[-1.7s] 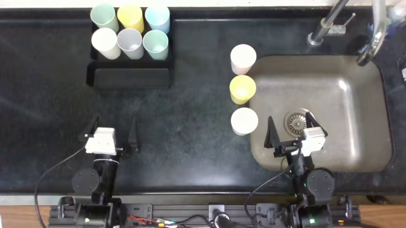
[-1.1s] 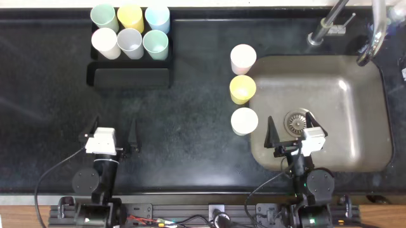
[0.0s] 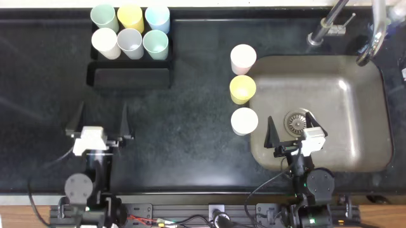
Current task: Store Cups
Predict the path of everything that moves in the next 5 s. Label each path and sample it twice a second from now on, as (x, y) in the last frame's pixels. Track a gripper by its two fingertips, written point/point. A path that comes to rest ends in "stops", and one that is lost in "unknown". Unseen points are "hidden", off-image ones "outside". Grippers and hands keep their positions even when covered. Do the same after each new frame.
pink cup: (243, 59) (243, 59) (243, 59) (243, 59) (242, 56) (240, 51) (180, 27) (125, 57) (95, 73) (100, 70) (100, 70)
robot's left gripper: (84, 101)/(123, 103) (106, 39)/(143, 49) (192, 37)/(223, 46) (207, 46)/(238, 49) (215, 53)/(240, 53) (231, 46)/(232, 46) (156, 25)/(157, 25) (88, 72)/(88, 72) (85, 73)/(86, 73) (90, 73)/(91, 72) (87, 75)/(94, 72)

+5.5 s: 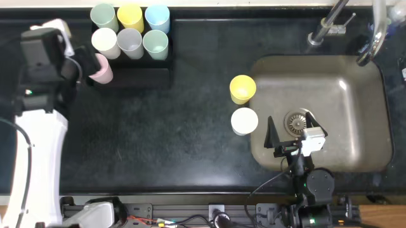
yellow cup: (242, 89) (242, 89) (240, 88) (233, 85) (185, 84) (126, 84) (125, 73) stops
robot's left gripper: (70, 56)/(95, 47) (189, 44)/(217, 46) (219, 83)/(243, 84) (226, 83)/(227, 83) (141, 45)/(142, 45) (126, 96)/(126, 95) (126, 83)/(126, 82) (129, 83)/(129, 80) (128, 85)/(126, 76) (123, 78)/(121, 69) (95, 65)/(90, 46)

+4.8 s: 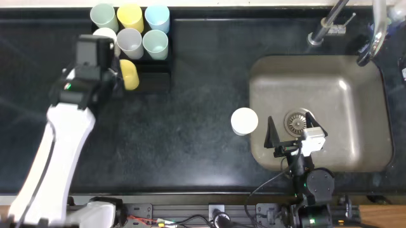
robot's left gripper: (113, 73)/(109, 60) (57, 61)/(69, 49) (82, 106)/(117, 106) (90, 112)/(123, 111) (98, 115)/(131, 117) stops
robot's right gripper: (273, 118)/(308, 114) (273, 118)/(308, 114) (273, 118)/(308, 114) (273, 118)/(308, 114) (273, 118)/(308, 114) (273, 118)/(308, 114) (275, 117)/(310, 114) (284, 109)/(321, 111) (252, 98)/(286, 88) (249, 110)/(279, 101) (248, 118)/(276, 110)

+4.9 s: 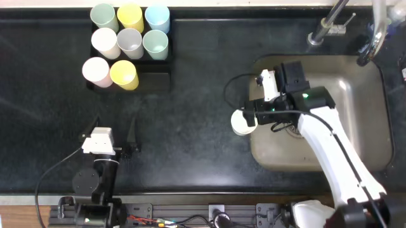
white cup: (244, 121) (244, 121) (244, 120) (243, 116) (243, 104) (194, 82) (165, 78) (156, 73) (157, 72) (155, 72) (150, 73)
robot's right gripper: (248, 117)/(277, 109) (249, 116)/(275, 109) (252, 115)/(274, 109) (254, 113)/(255, 113) (255, 100)/(255, 99) (195, 60)/(195, 60) (173, 76)/(173, 76) (168, 70)/(168, 70) (171, 72)/(172, 72) (170, 70)/(171, 70) (161, 68)/(174, 64)

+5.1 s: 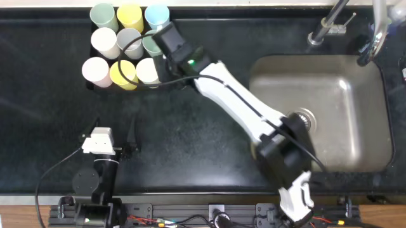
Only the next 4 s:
robot's right gripper: (161, 66)/(177, 60) (234, 52)/(264, 43) (268, 115)/(306, 104) (262, 116)/(297, 105) (267, 119)/(301, 114) stops

